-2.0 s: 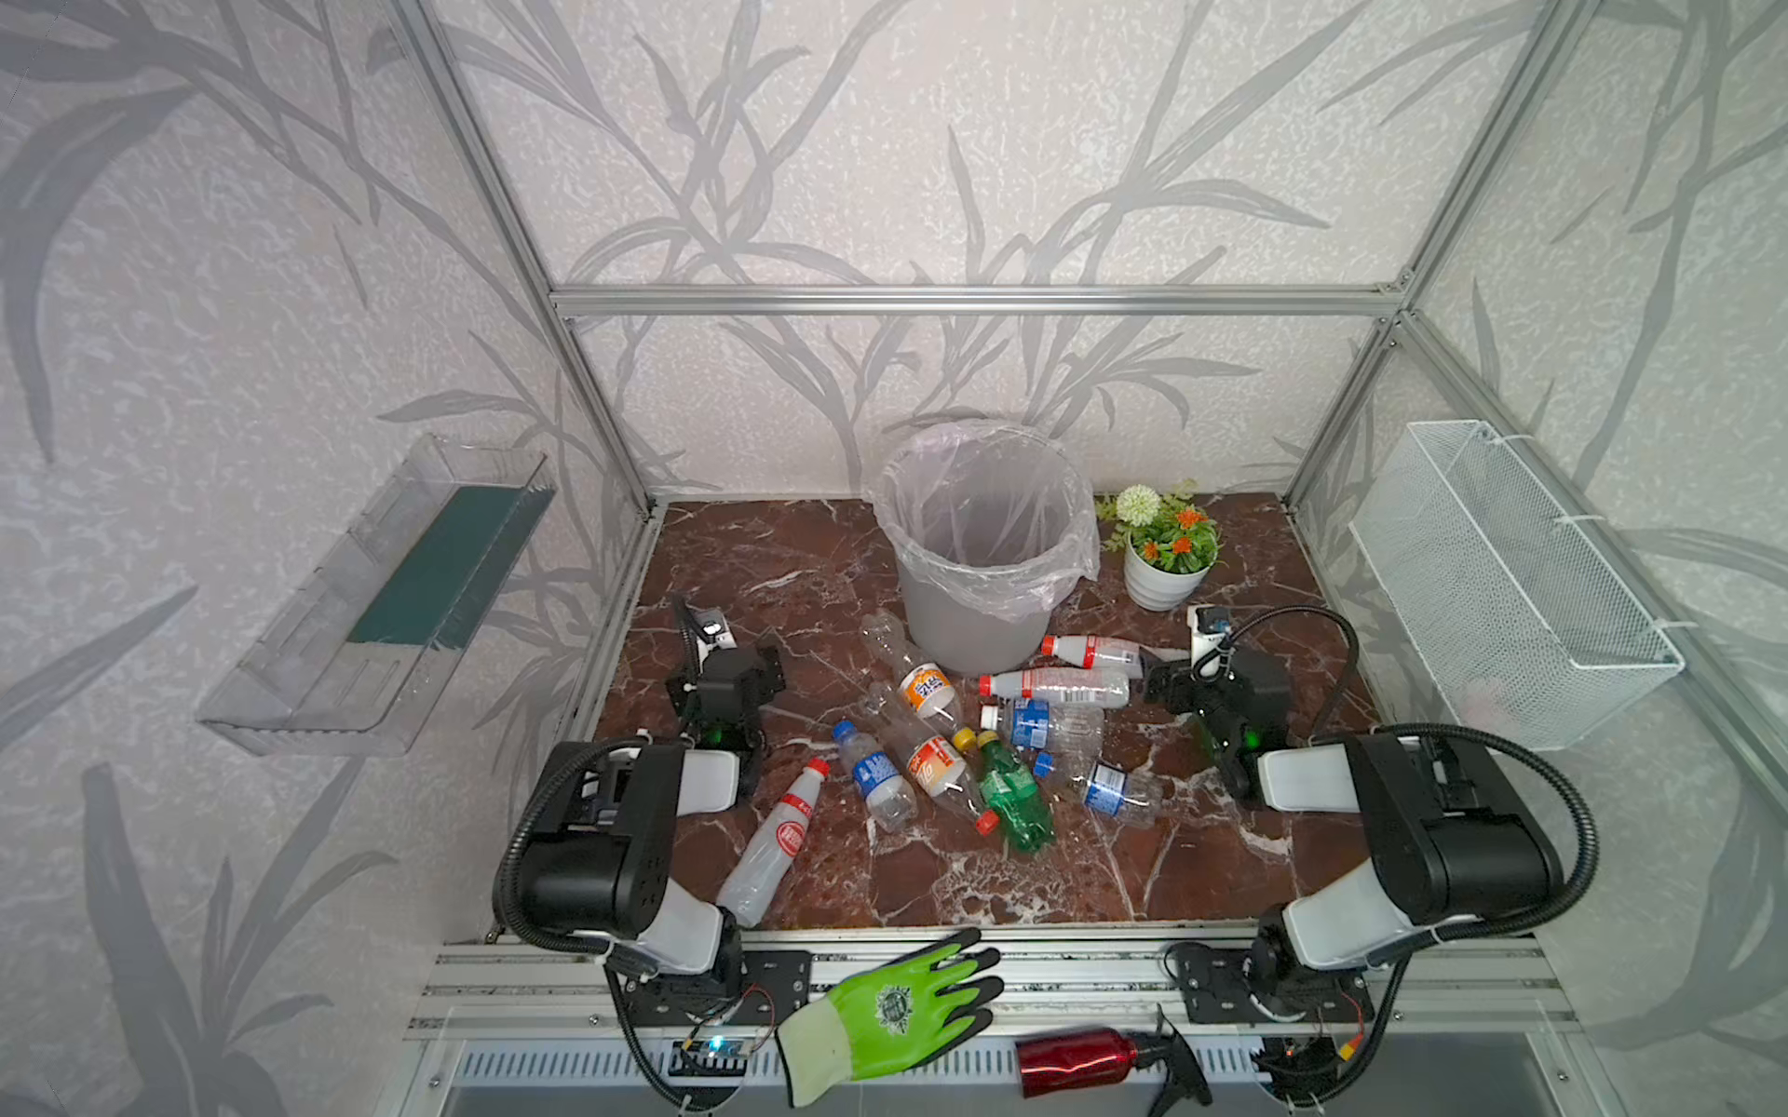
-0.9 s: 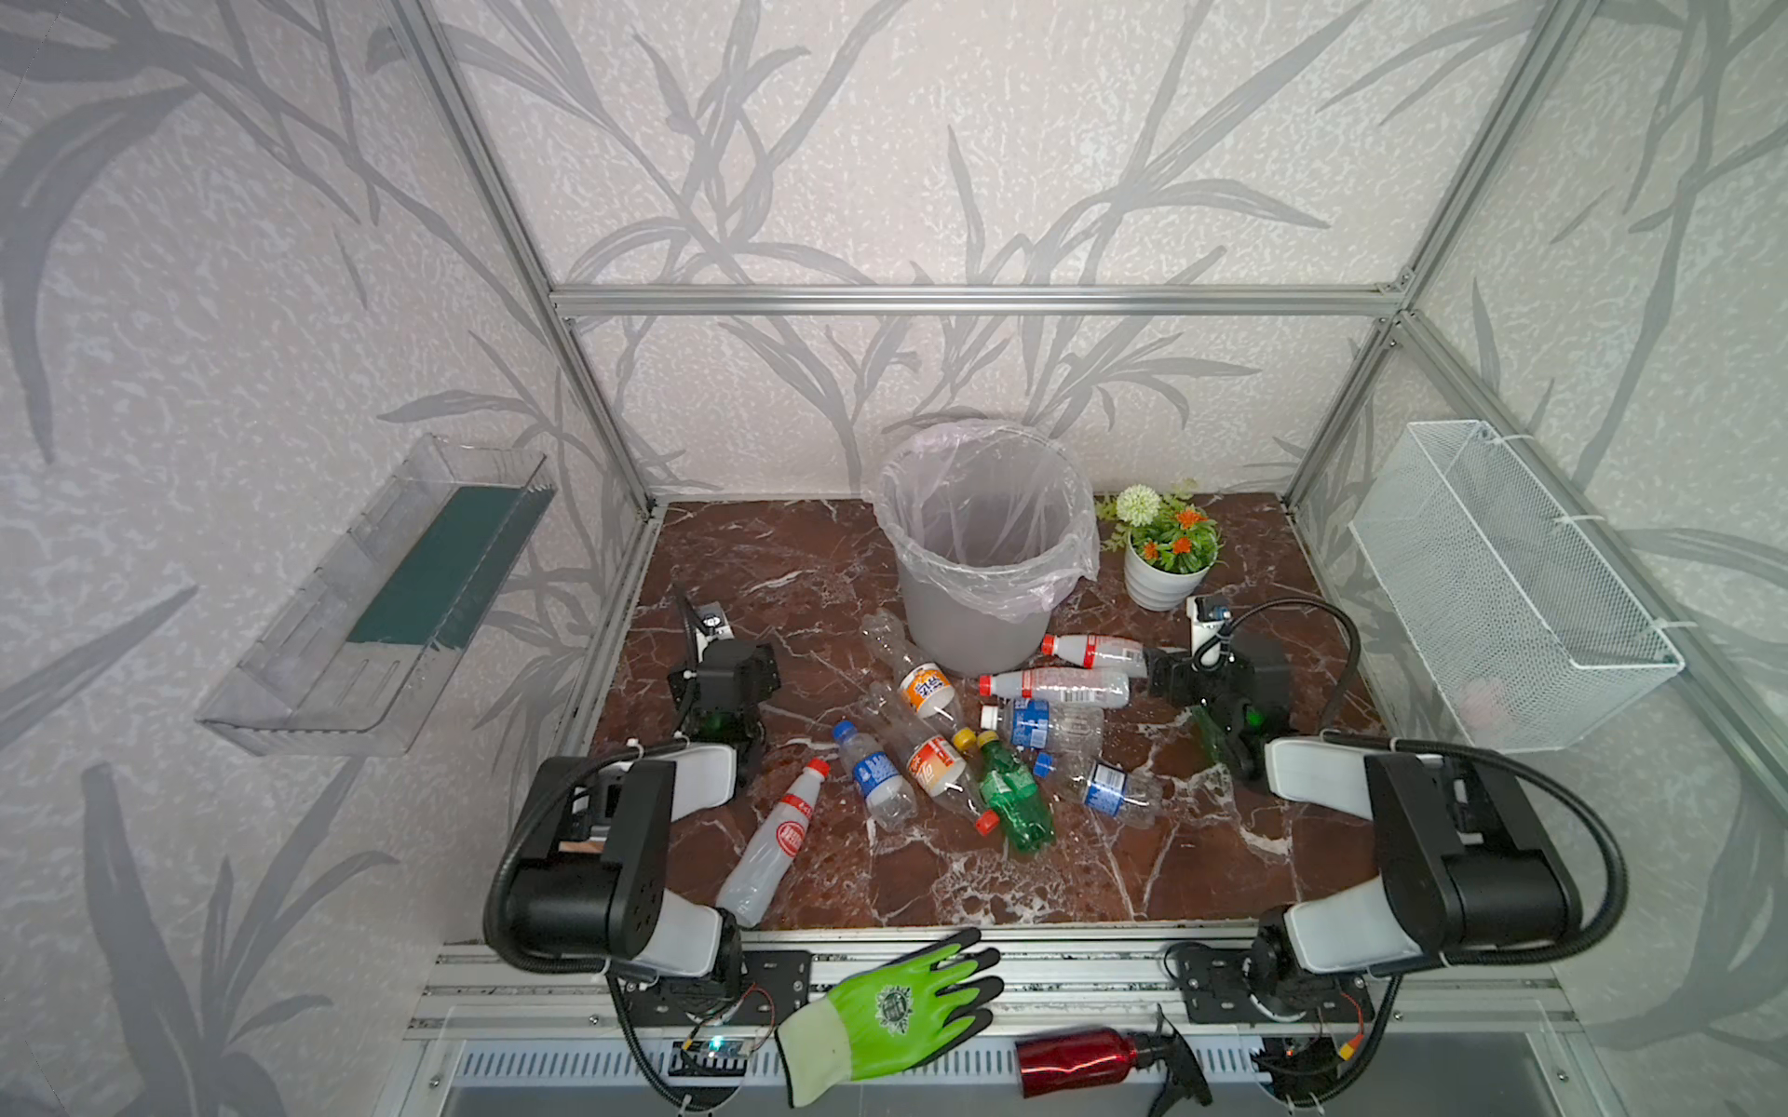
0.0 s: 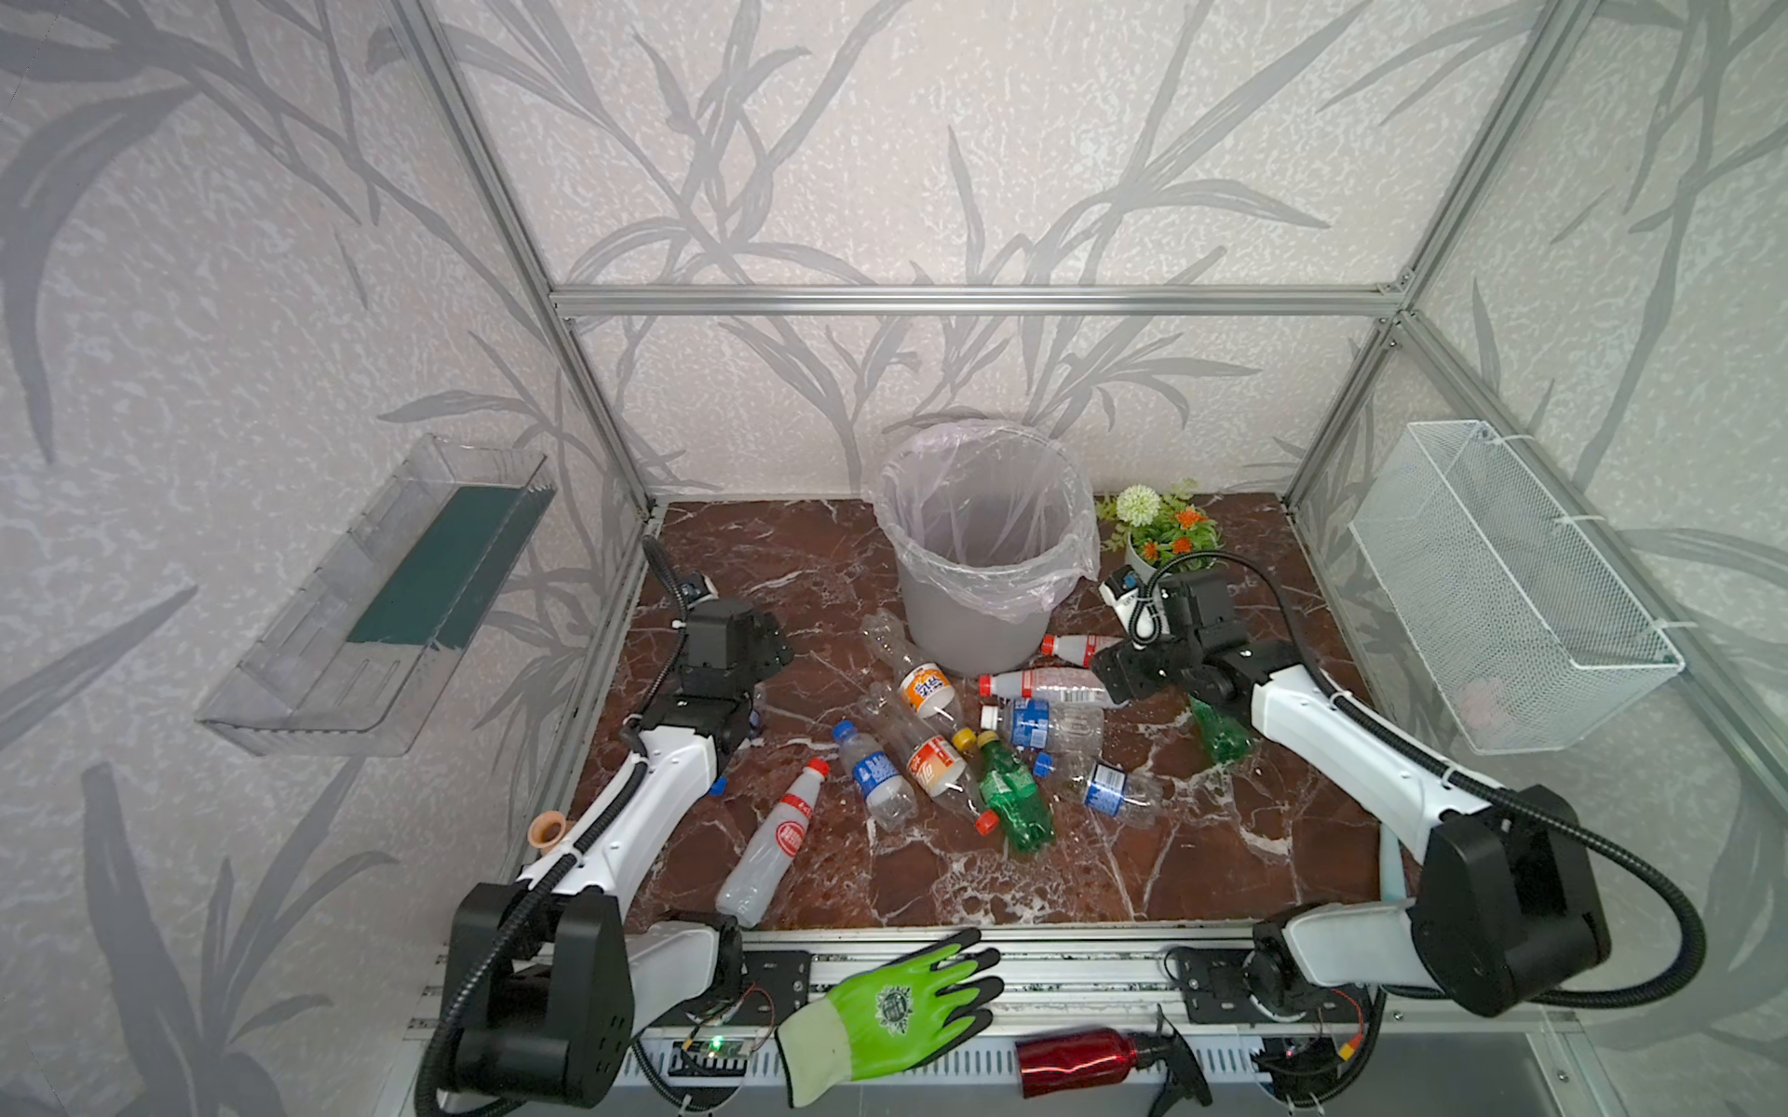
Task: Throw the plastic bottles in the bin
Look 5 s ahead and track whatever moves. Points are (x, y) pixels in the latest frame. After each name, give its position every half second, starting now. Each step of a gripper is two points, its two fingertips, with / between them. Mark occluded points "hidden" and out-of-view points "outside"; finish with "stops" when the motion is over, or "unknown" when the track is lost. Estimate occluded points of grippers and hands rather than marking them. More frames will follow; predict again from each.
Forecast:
white bottle with red cap: (1120, 656) (1120, 656) (1120, 656) (1120, 661) (1120, 662) (1159, 612) (1149, 558) (1052, 517) (982, 527) (1009, 558) (1009, 558)
robot's left gripper: (706, 651)/(767, 623) (713, 655)/(773, 628) (716, 659)/(776, 632) (717, 661)/(778, 634) (718, 664)/(778, 638) (716, 665)/(776, 638) (712, 665)/(771, 634) (693, 674)/(755, 638) (680, 697)/(744, 657) (692, 694)/(757, 656) (756, 688)/(817, 657)
robot's right gripper: (1090, 666)/(1140, 639) (1086, 671)/(1128, 639) (1100, 660)/(1131, 627) (1098, 672)/(1125, 641) (1096, 670)/(1114, 648) (1124, 615)/(1147, 600) (1190, 528)/(1229, 518) (1195, 386)/(1226, 390) (1005, 422)/(1057, 418) (1088, 481)/(1150, 474) (1118, 600)/(1171, 599)

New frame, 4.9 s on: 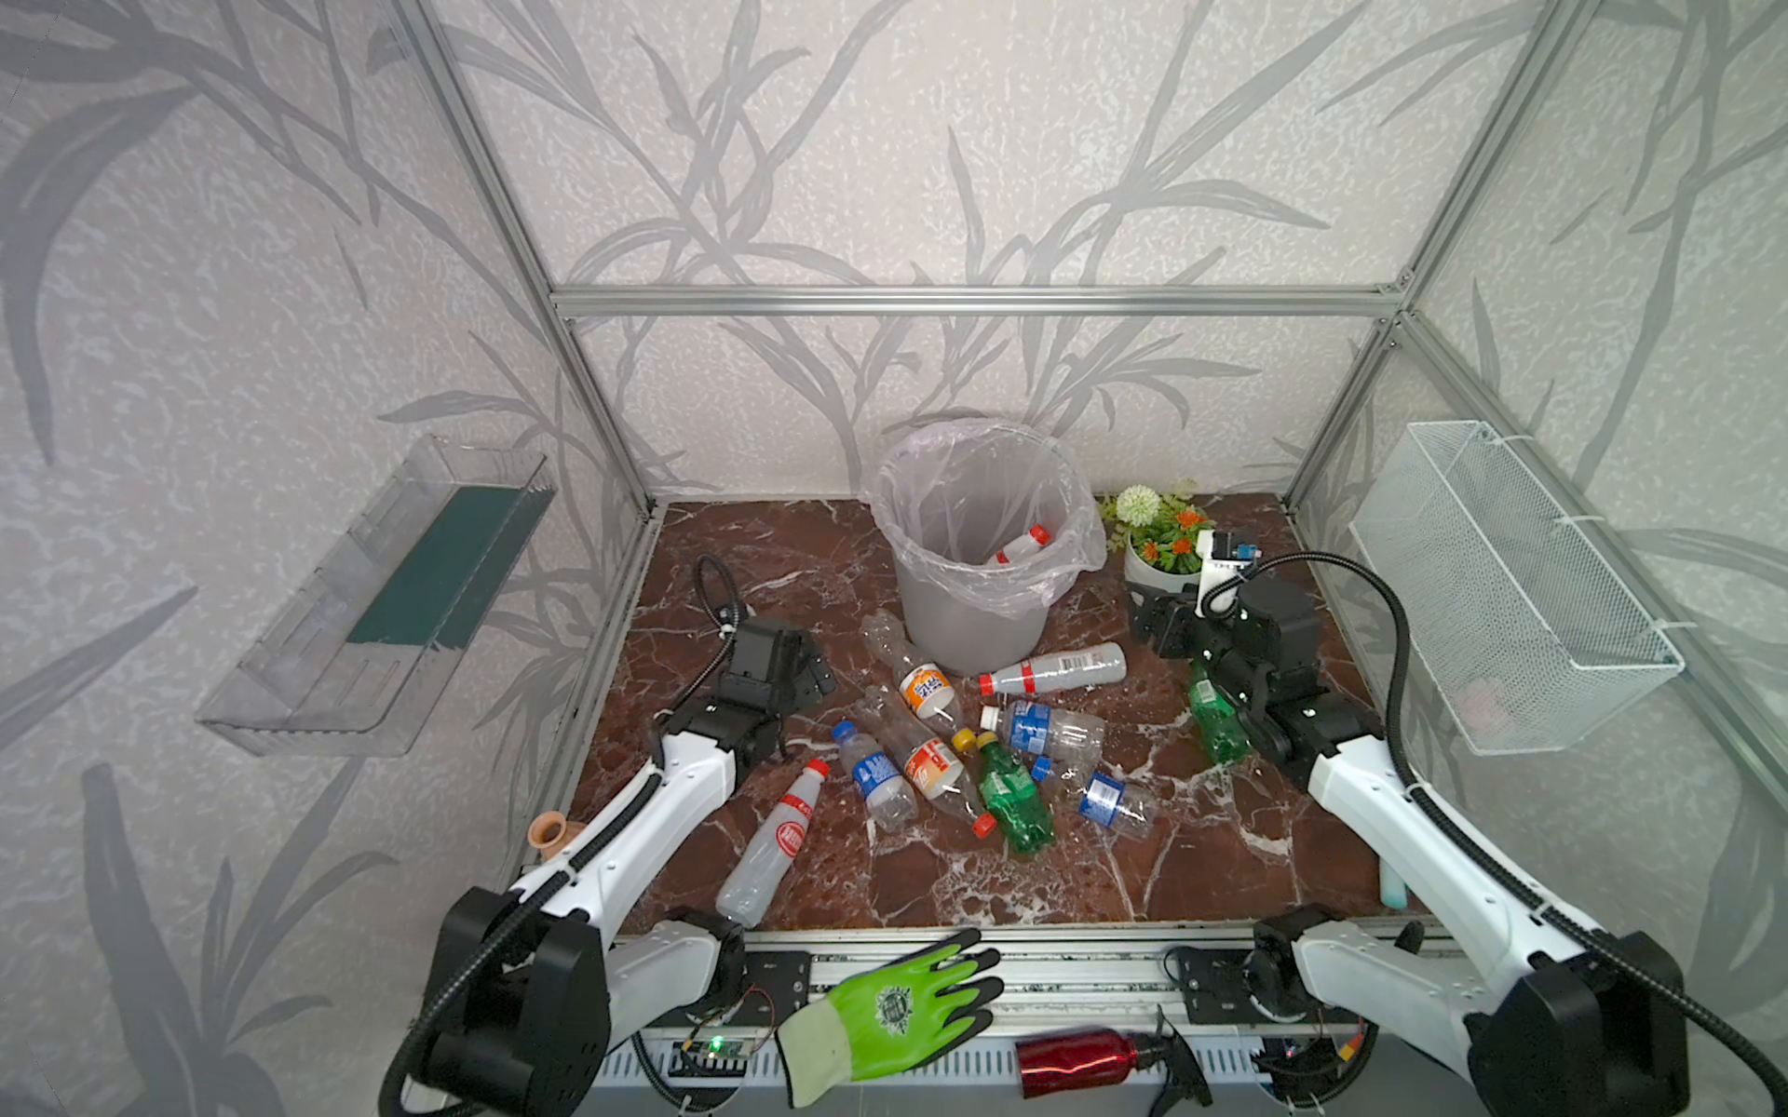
green bottle with yellow cap: (1215, 707) (1215, 707) (1215, 707) (1214, 705) (1230, 645) (1221, 460) (962, 561) hidden hidden hidden hidden
robot's right gripper: (1124, 586)/(1180, 587) (1110, 650)/(1164, 654) (1184, 688)/(1249, 695) (1185, 701)/(1234, 699) (1192, 662)/(1233, 663) (1215, 451)/(1247, 461) (991, 447)/(1047, 444) (1083, 492)/(1148, 490) (1109, 639)/(1161, 661) (1083, 643)/(1121, 680) (1070, 630)/(1099, 672)

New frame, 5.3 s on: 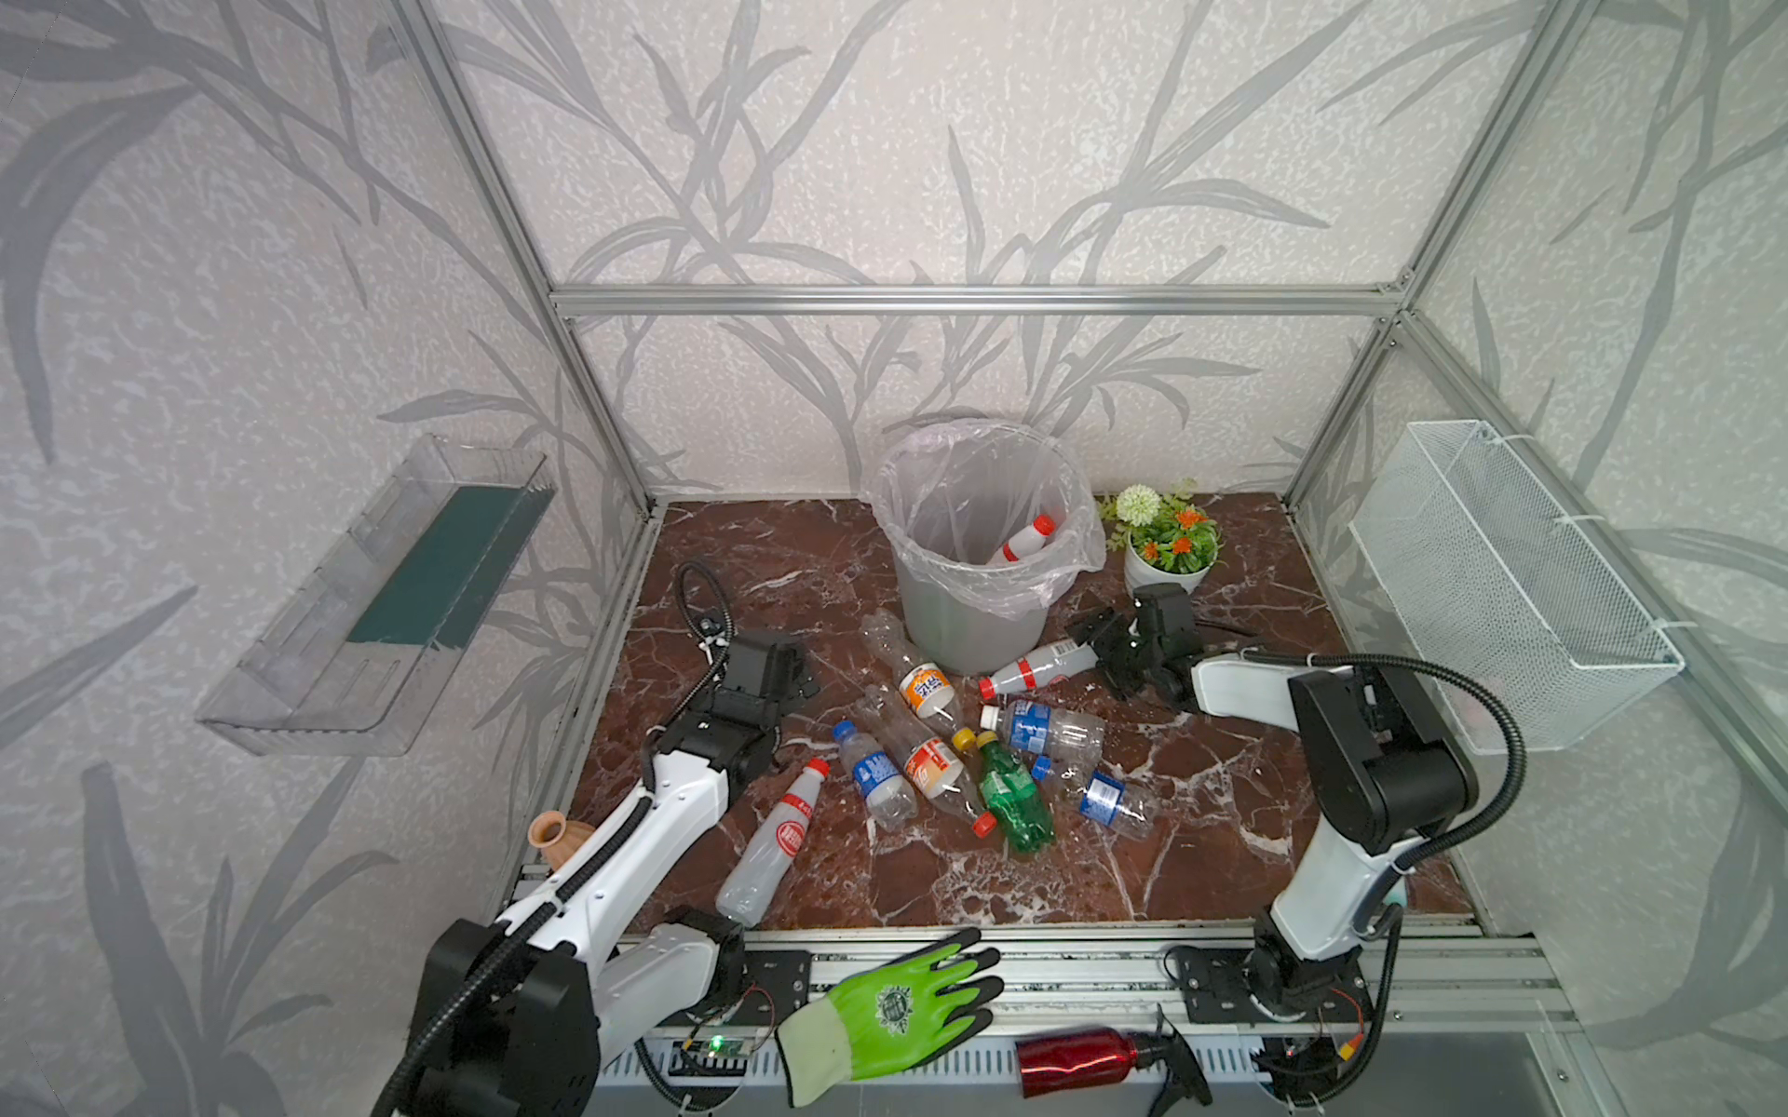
white bottle with red band: (1045, 667) (1045, 665) (1064, 646) (1123, 579) (1221, 450) (991, 514) (964, 561) stops
clear bottle with blue cap: hidden hidden hidden hidden hidden hidden (731, 739) (733, 737) (749, 733) (743, 629) (837, 492)
robot's left gripper: (723, 694)/(790, 659) (710, 698)/(778, 661) (708, 697)/(776, 660) (701, 703)/(769, 665) (699, 704)/(768, 666) (684, 710)/(753, 670) (684, 719)/(752, 684) (718, 719)/(774, 702) (735, 717)/(772, 707) (719, 627)/(756, 612) (782, 406)/(816, 393)
robot's right gripper: (1068, 627)/(1095, 666) (1077, 634)/(1092, 660) (1083, 631)/(1094, 655) (1177, 568)/(1190, 592) (1257, 410)/(1275, 430) (1051, 429)/(1107, 438) (1136, 485)/(1191, 502) (1196, 587)/(1249, 615) (1218, 610)/(1266, 646) (1225, 624)/(1272, 661) (1233, 629)/(1276, 666)

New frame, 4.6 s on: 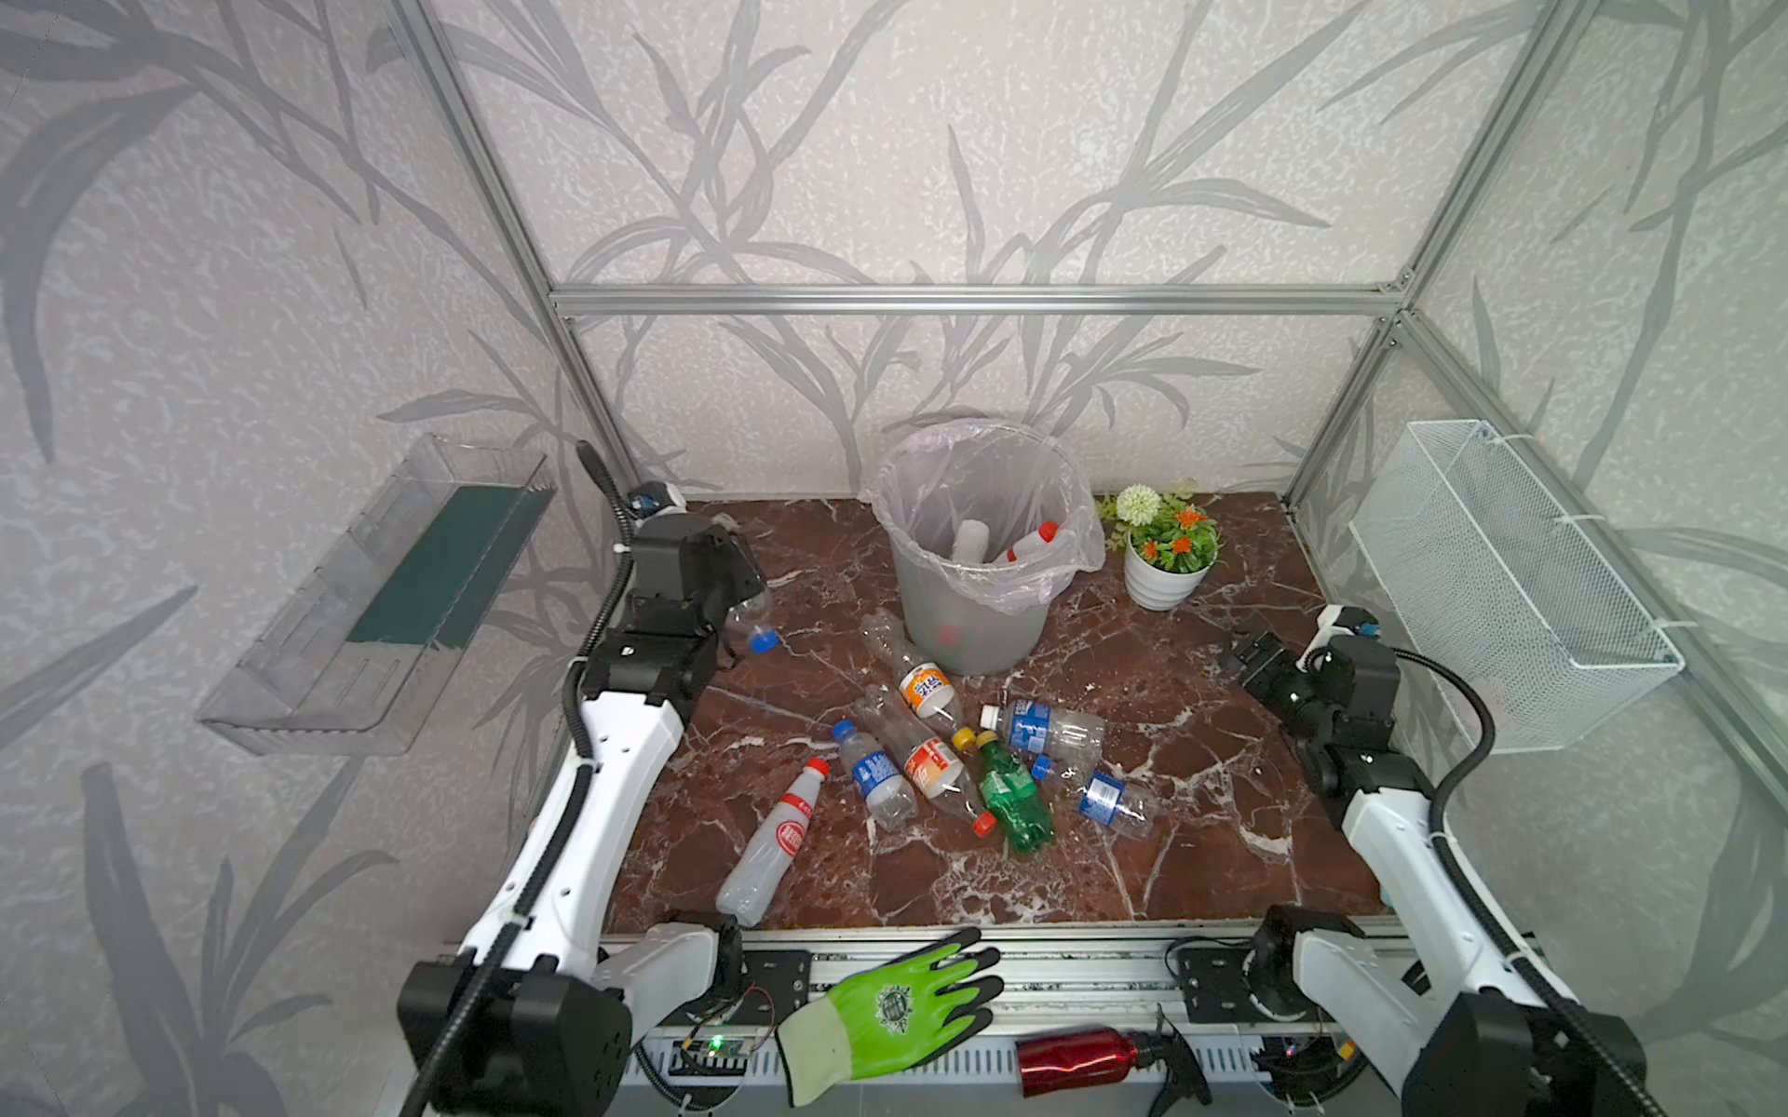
clear bottle with blue cap: (740, 595) (863, 464) hidden hidden hidden hidden hidden hidden hidden hidden hidden
orange-label bottle with yellow cap: (919, 679) (919, 679) (919, 679) (919, 679) (919, 679) (919, 679) (919, 679) (919, 680) (906, 668) (855, 619) (805, 569)
robot's left gripper: (705, 557)/(742, 538) (862, 409)/(903, 400) (875, 456)/(950, 448) (788, 544)/(866, 530) (781, 627)/(837, 589) (852, 651)/(888, 614) (869, 649)/(901, 614) (874, 664)/(907, 630) (882, 659)/(905, 635) (875, 631)/(894, 608) (749, 589)/(768, 562)
robot's right gripper: (1228, 631)/(1274, 669) (1230, 628)/(1272, 666) (1223, 643)/(1266, 678) (1163, 646)/(1209, 667) (1136, 642)/(1183, 658) (1145, 652)/(1197, 669) (1147, 655)/(1200, 672) (1150, 662)/(1205, 680) (1158, 665)/(1213, 684) (1164, 666)/(1220, 687) (1173, 662)/(1230, 683)

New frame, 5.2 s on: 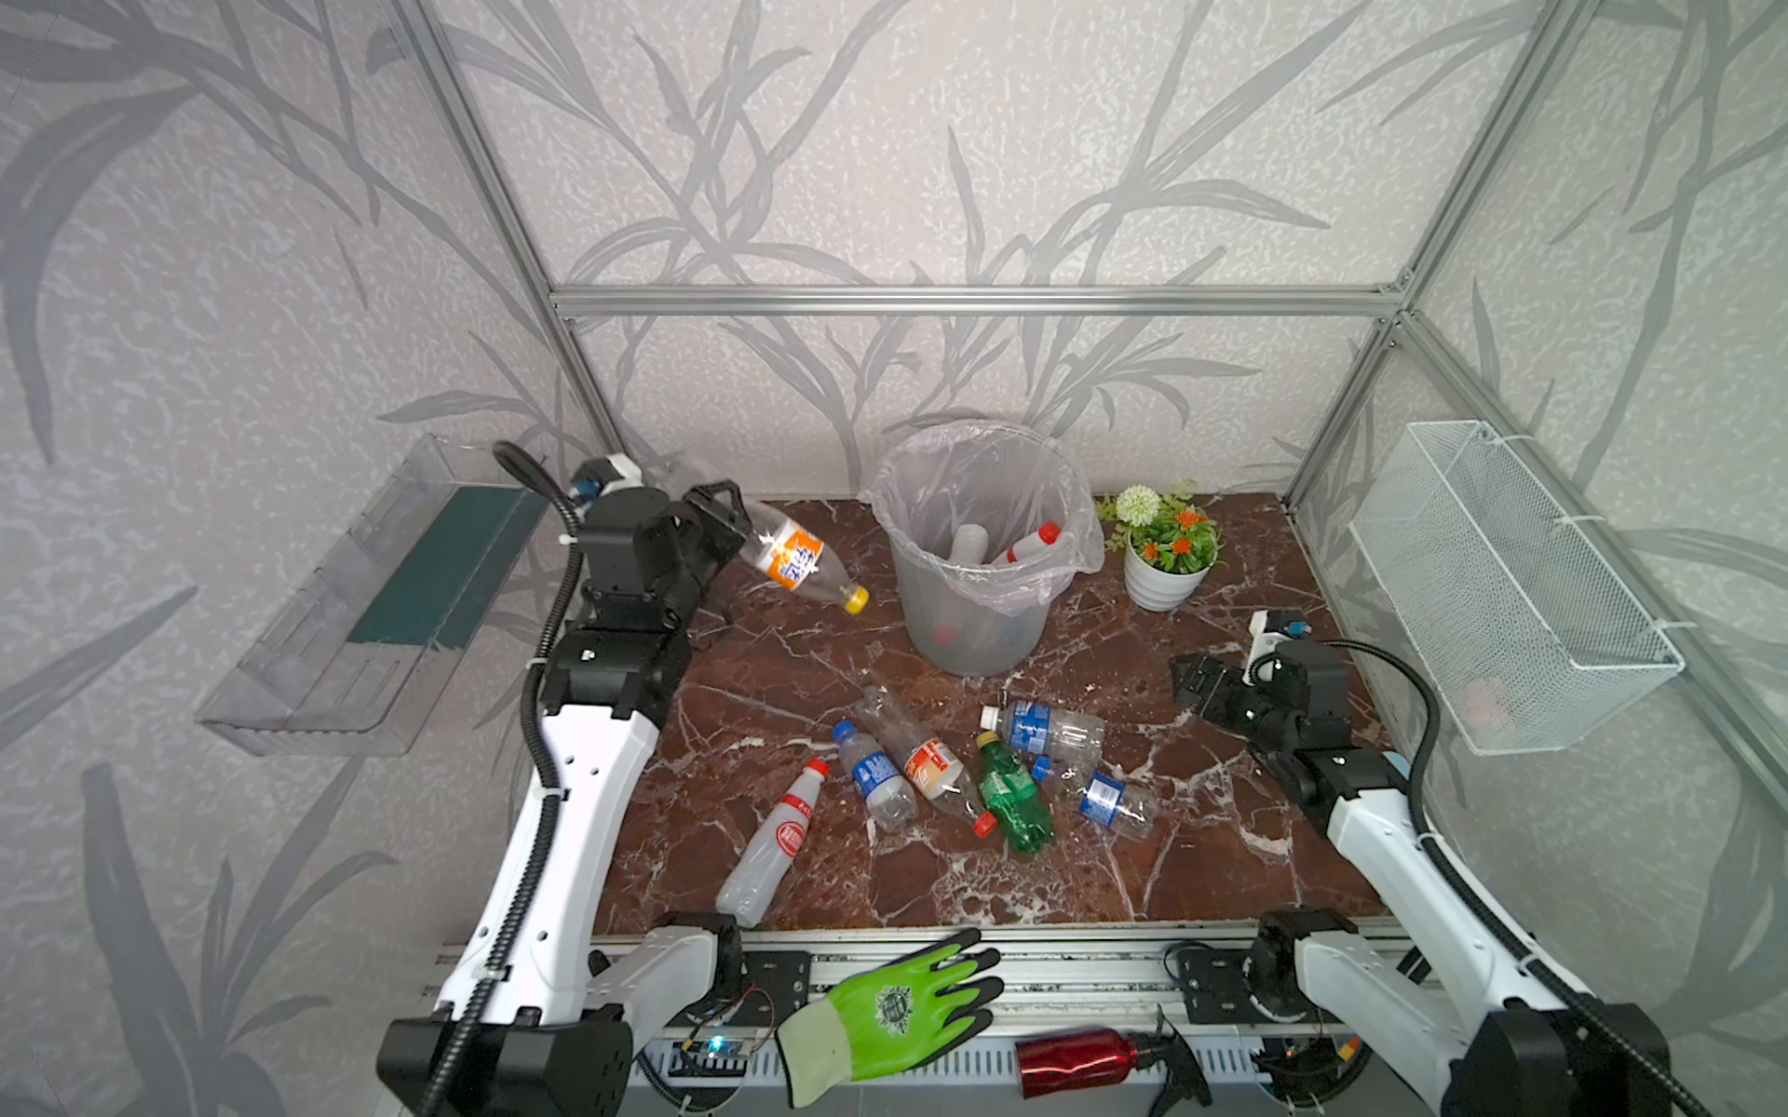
orange-label bottle with yellow cap: (788, 553) (933, 441) (958, 536) stops
orange-label bottle with red cap: (928, 757) (928, 757) (928, 757) (928, 757) (928, 757) (928, 757) (927, 757) (925, 753) (942, 724) (1079, 526) (1036, 423)
robot's left gripper: (709, 511)/(732, 485) (885, 375)/(929, 366) (834, 464)/(913, 460) (758, 611)/(838, 597) (737, 690)/(813, 667) (715, 725)/(787, 692) (708, 729)/(779, 693) (706, 729)/(777, 693) (706, 730)/(777, 695) (717, 729)/(787, 697) (733, 735)/(806, 708)
robot's right gripper: (1173, 661)/(1229, 683) (1177, 655)/(1232, 677) (1177, 662)/(1233, 684) (1163, 660)/(1213, 679) (1038, 676)/(1086, 667) (912, 751)/(953, 716) (897, 771)/(932, 736) (902, 770)/(929, 742) (920, 748)/(945, 719) (1027, 616)/(1070, 575) (978, 435)/(1036, 405)

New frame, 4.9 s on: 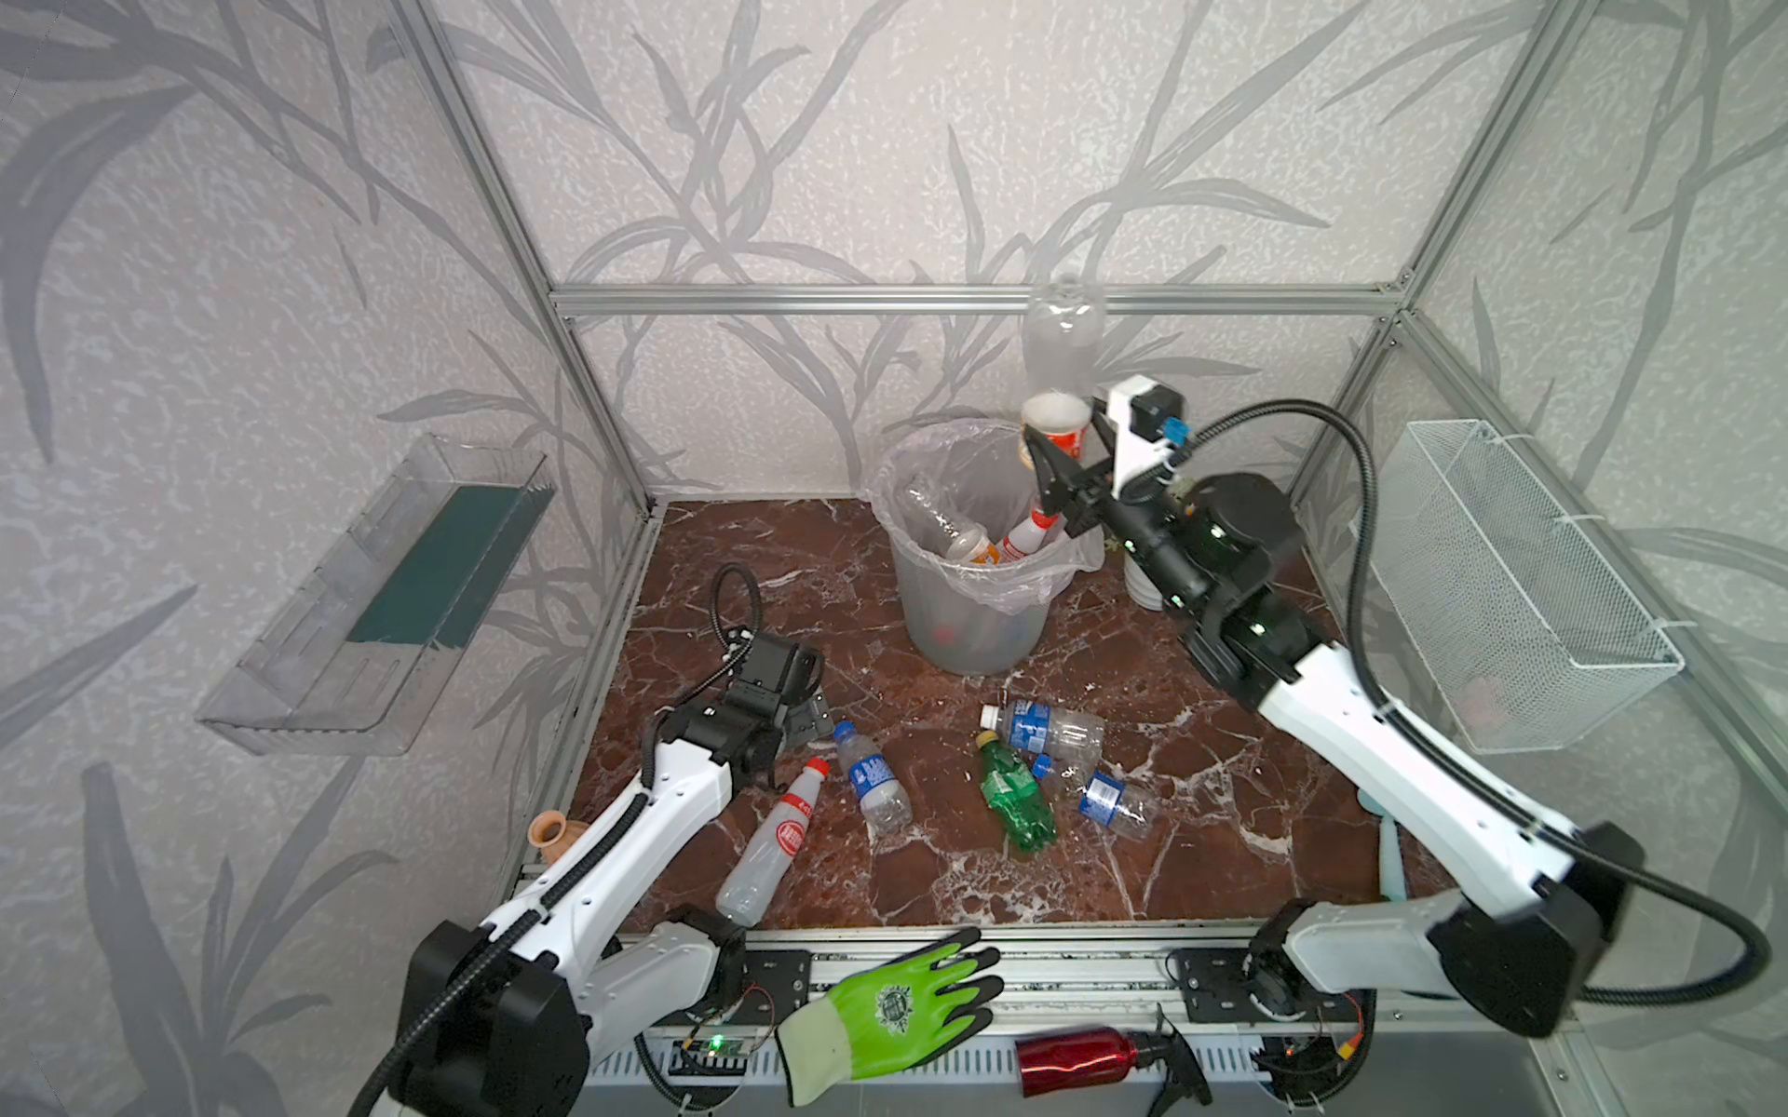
orange-label bottle with red cap: (1056, 397) (958, 528) stops
frosted bottle with red logo: (771, 846) (771, 846) (771, 846) (773, 846) (787, 844) (793, 828) (786, 597) (910, 473) (1001, 499) (1010, 526) (1014, 525)
robot's left gripper: (735, 732)/(808, 705) (724, 760)/(798, 730) (733, 804)/(801, 776) (751, 821)/(811, 797) (766, 836)/(824, 817) (775, 825)/(811, 812) (742, 607)/(778, 589) (884, 359)/(920, 348) (975, 474)/(1038, 472) (903, 489)/(980, 488) (815, 603)/(892, 586)
robot's right gripper: (1026, 431)/(1083, 402) (1010, 473)/(1078, 442) (1081, 516)/(1153, 493) (1149, 577)/(1222, 574) (1155, 587)/(1228, 588) (1160, 591)/(1233, 595) (1171, 615)/(1243, 623) (1182, 615)/(1254, 625) (1185, 624)/(1258, 633) (1173, 650)/(1244, 657) (1149, 666)/(1213, 669)

